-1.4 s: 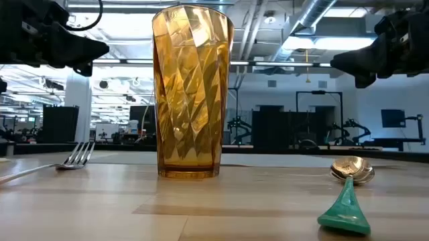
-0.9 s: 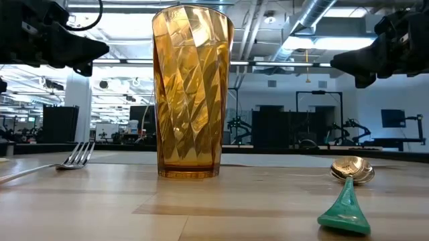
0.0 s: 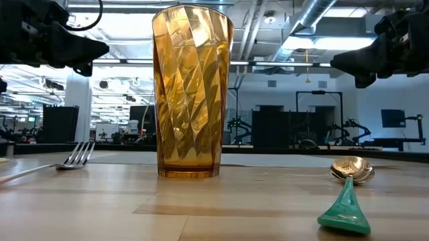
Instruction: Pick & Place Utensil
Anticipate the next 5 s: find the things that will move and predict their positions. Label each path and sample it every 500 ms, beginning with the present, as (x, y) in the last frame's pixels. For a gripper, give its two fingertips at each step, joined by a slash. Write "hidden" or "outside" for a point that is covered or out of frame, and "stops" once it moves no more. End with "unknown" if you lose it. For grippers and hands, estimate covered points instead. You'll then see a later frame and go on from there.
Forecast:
robot's left gripper: (108, 49)/(106, 48) (108, 49)/(106, 48) (108, 49)/(106, 48) (108, 49)/(106, 48) (108, 49)/(106, 47) (108, 49)/(106, 48) (108, 49)/(106, 47) (108, 43)/(106, 41) (110, 42)/(108, 40) (117, 34)/(113, 27) (115, 22)/(111, 14)
robot's right gripper: (331, 73)/(328, 76) (331, 73)/(328, 76) (331, 73)/(328, 76) (331, 73)/(328, 76) (331, 73)/(328, 76) (331, 73)/(328, 75) (331, 73)/(328, 76) (331, 73)/(328, 75) (332, 58)/(329, 63) (341, 34)/(336, 39) (347, 8)/(339, 16)

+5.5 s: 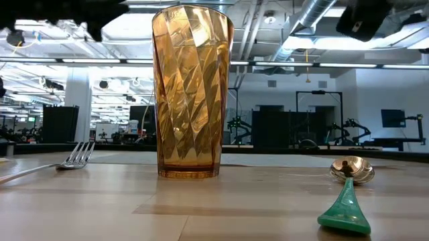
pink bowl: hidden hidden hidden hidden hidden (307, 64) (264, 98) (242, 125) (240, 131) (236, 133) (229, 132)
robot's left gripper: (132, 9)/(129, 0) (163, 3)/outside (163, 2)/outside (163, 2)/outside (163, 2)/outside (163, 2)/outside (163, 1)/outside (163, 1)/outside (163, 1)/outside (163, 0)/outside outside
robot's right gripper: (367, 20)/(360, 31) outside outside outside outside (305, 79)/(305, 79) (251, 108)/(251, 108) (256, 135)/(256, 135) (253, 143)/(255, 144) (246, 127)/(250, 131) (240, 113)/(243, 118)

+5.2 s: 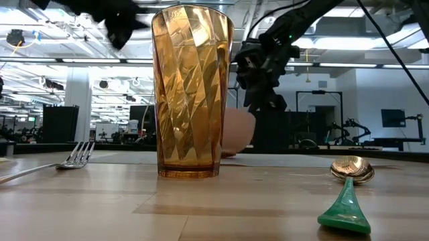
fork with orange handle: (46, 167) (46, 167) (46, 168) (46, 169) (46, 169) (46, 169) (46, 169) (46, 169) (62, 162) stops
robot's left gripper: (149, 30)/(147, 19) (91, 128)/(90, 121) (85, 153)/(84, 148) (95, 130)/(94, 121) (74, 121)/(73, 105) (30, 164)/(44, 153) (60, 159)/(76, 148) (58, 178)/(70, 171) (68, 164)/(68, 164) (66, 162)/(66, 162) (69, 163)/(74, 159)
robot's right gripper: (240, 113)/(243, 118) (237, 112)/(239, 117) (237, 111)/(239, 116) (236, 111)/(239, 116) (231, 109)/(233, 114) stops

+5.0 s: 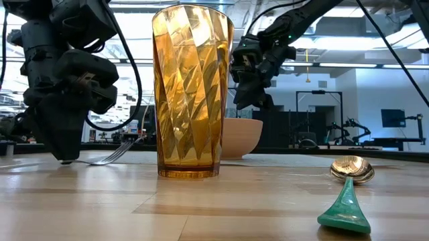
fork with orange handle: (64, 161) (64, 161) (64, 161) (64, 161) (64, 161) (66, 160) (79, 137) (126, 58) (164, 69) (172, 88) (175, 91)
robot's left gripper: (69, 163)/(74, 159) (83, 120)/(88, 112) (59, 133)/(64, 128) (81, 121)/(85, 117) (67, 151)/(70, 149) (55, 170)/(58, 168) (79, 138)/(79, 138) (132, 58)/(132, 57) (158, 76)/(158, 75) (176, 96)/(177, 96) (179, 92)/(179, 91)
robot's right gripper: (230, 108)/(232, 113) (229, 108)/(231, 113) (229, 108)/(230, 112) (227, 107)/(229, 112) (227, 107)/(228, 111) (225, 106)/(227, 111) (225, 106)/(227, 110) (226, 103)/(227, 107) (239, 77)/(240, 81) (244, 90)/(244, 93) (233, 78)/(230, 81)

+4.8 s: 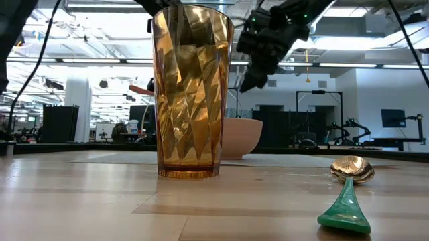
fork with orange handle: (174, 98) (176, 80) (170, 84) (180, 86) (184, 104) hidden hidden hidden hidden hidden hidden
spoon with green handle: (348, 194) (348, 194) (348, 194) (348, 194) (348, 194) (348, 194) (348, 194) (348, 194) (348, 194) (348, 194) (337, 196)
robot's left gripper: (177, 99)/(177, 99) (179, 83)/(180, 83) (172, 88)/(173, 88) (190, 88)/(191, 88) (192, 107)/(193, 106) (198, 116)/(201, 113) (202, 90)/(204, 87) (180, 23)/(180, 19) (162, 15)/(160, 10) (162, 25)/(160, 21) (162, 25)/(161, 21)
robot's right gripper: (240, 86)/(239, 89) (227, 73)/(225, 75) (254, 65)/(254, 65) (265, 43)/(265, 43) (260, 61)/(260, 61) (259, 65)/(259, 65) (259, 63)/(259, 63) (261, 47)/(261, 47) (280, 53)/(280, 53) (284, 74)/(283, 74) (322, 70)/(301, 77)

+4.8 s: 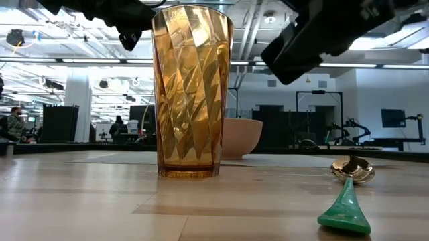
spoon with green handle: (348, 194) (321, 200) (272, 196) (242, 190) (237, 188) (228, 135) hidden (248, 19) (253, 19) (253, 26) (236, 43)
robot's left gripper: (162, 25)/(161, 21) (162, 25)/(161, 21) (163, 25)/(162, 21) (163, 26)/(162, 22) (163, 26)/(162, 22) (163, 26)/(162, 22) (163, 26)/(162, 22) outside outside (209, 8)/(207, 8) (217, 31)/(214, 34)
robot's right gripper: (287, 58)/(278, 64) (366, 126)/(331, 129) (333, 166)/(299, 166) (301, 86)/(277, 89) (266, 161)/(248, 157) (262, 153)/(260, 153) outside (279, 12)/(279, 12) (254, 17)/(254, 17) (271, 37)/(271, 37) (255, 43)/(255, 44)

